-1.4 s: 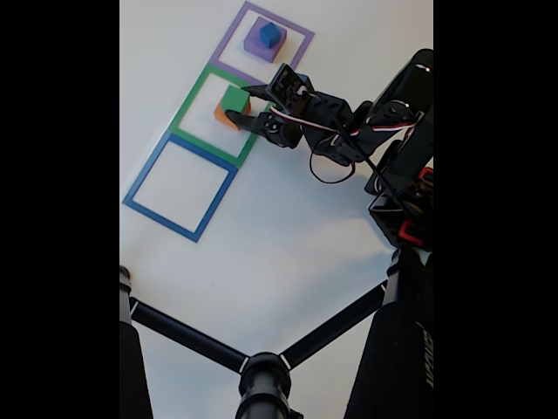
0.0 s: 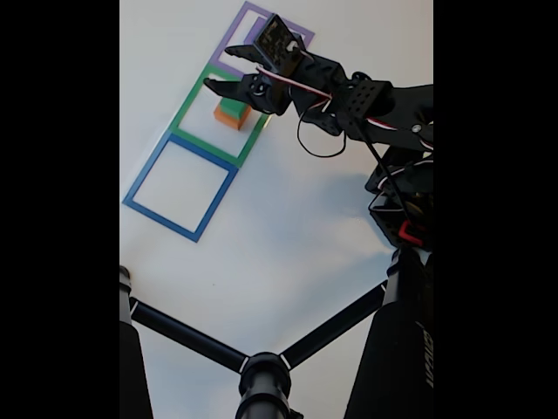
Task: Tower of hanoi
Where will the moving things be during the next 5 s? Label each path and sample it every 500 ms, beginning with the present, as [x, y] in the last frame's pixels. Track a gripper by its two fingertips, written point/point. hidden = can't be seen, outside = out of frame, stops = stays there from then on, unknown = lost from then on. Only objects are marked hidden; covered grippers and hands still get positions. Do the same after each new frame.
black robot gripper: [204, 81]/[225, 50] [259, 76]/[280, 49] [313, 71]/[335, 49] [303, 66]/[334, 41] [258, 61]/[298, 28] [249, 58]/[288, 25] [245, 57]/[283, 25] [247, 52]/[279, 26] [253, 44]/[276, 25] [256, 40]/[274, 26] [250, 38]/[267, 24]

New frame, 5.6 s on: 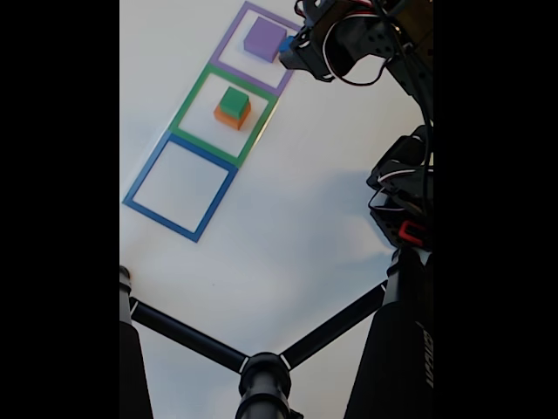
small blue cube: [289, 47] [295, 77] [255, 93] [228, 87] [228, 86] [233, 89] [235, 96] stops
black robot gripper: [280, 58]/[296, 41] [287, 91]/[303, 67] [248, 104]/[262, 82] [217, 94]/[229, 74] [219, 93]/[231, 74] [223, 96]/[234, 77] [223, 100]/[236, 81] [213, 87]/[228, 65] [203, 75]/[220, 49] [290, 60]/[298, 49] [345, 50]/[360, 38]

